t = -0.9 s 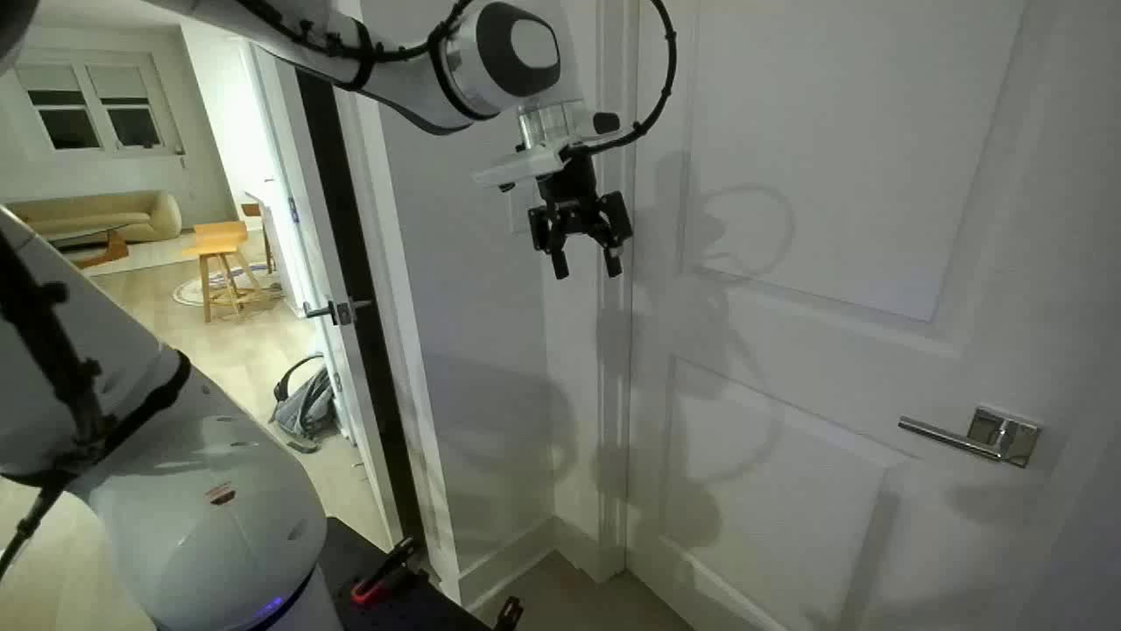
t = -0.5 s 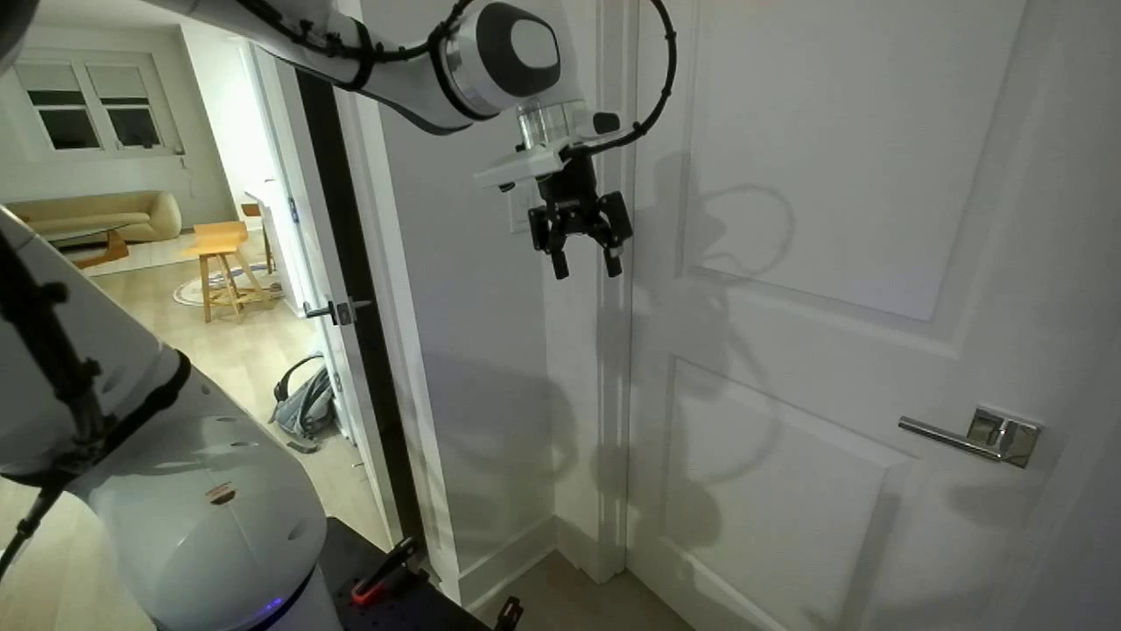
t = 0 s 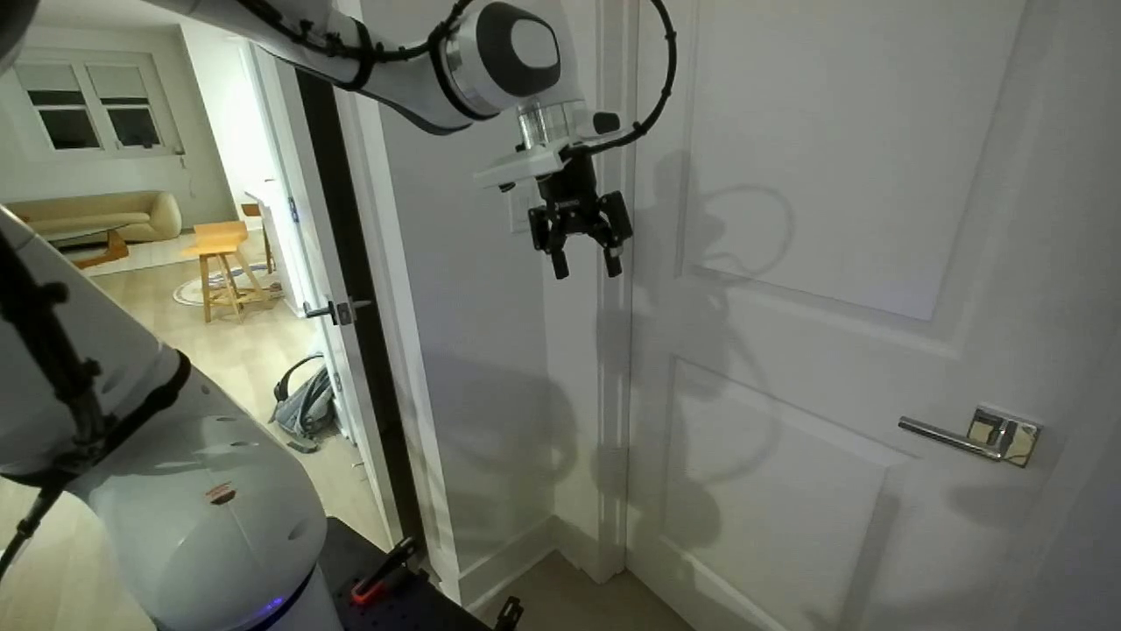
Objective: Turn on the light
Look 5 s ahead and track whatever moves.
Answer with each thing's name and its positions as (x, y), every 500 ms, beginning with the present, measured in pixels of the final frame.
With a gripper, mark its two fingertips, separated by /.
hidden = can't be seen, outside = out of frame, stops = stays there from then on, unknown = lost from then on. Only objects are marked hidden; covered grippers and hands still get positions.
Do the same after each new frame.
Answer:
gripper: (615, 275)/(565, 277) (604, 233)/(557, 247) (581, 186)/(537, 204) (559, 190)/(516, 207) (544, 209)/(519, 223) (534, 235)/(532, 236) (542, 234)/(541, 234) (552, 224)/(551, 225) (553, 220)/(552, 220) (543, 209)/(542, 210) (542, 200)/(542, 200)

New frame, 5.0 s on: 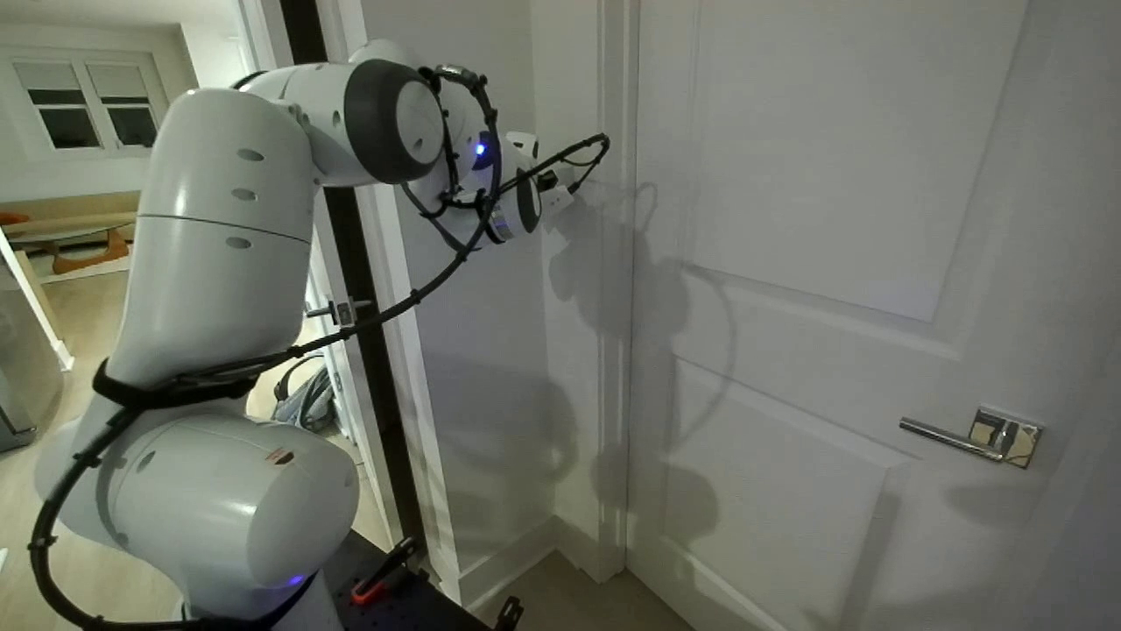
gripper: (542, 200)/(542, 200) (537, 198)/(537, 198) (529, 201)/(529, 201) (527, 201)/(527, 201) (527, 201)/(527, 201) (526, 200)/(526, 200) (527, 200)/(526, 200) (536, 202)/(535, 203) (542, 220)/(541, 221) (540, 239)/(540, 239) (552, 189)/(551, 190)

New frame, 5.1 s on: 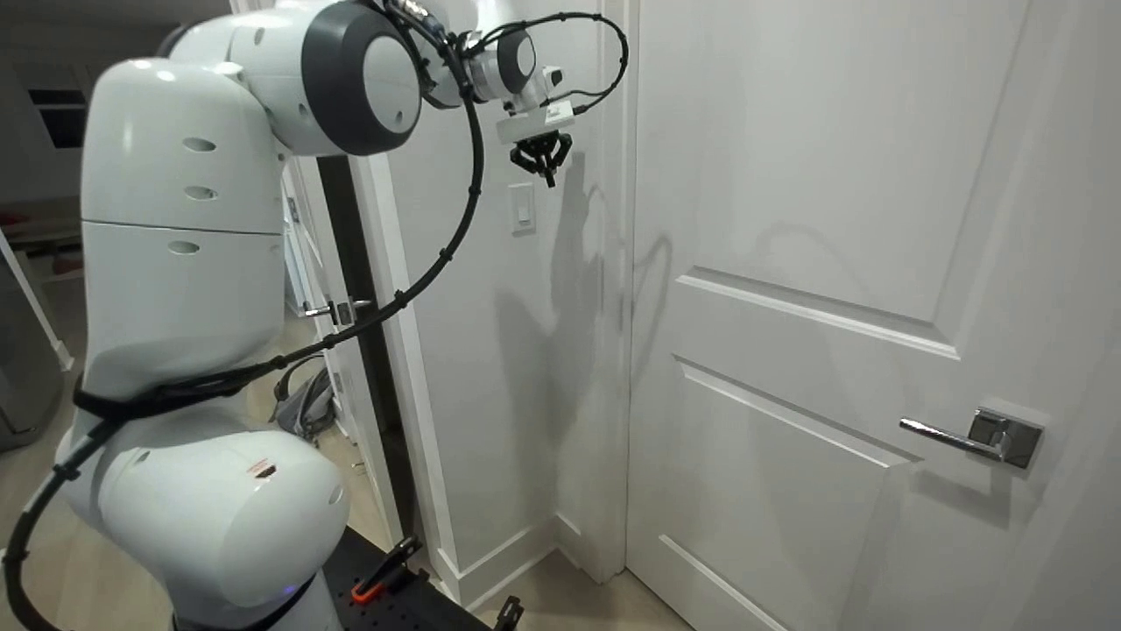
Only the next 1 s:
gripper: (552, 185)/(551, 185) (556, 183)/(545, 185) (577, 187)/(543, 192)

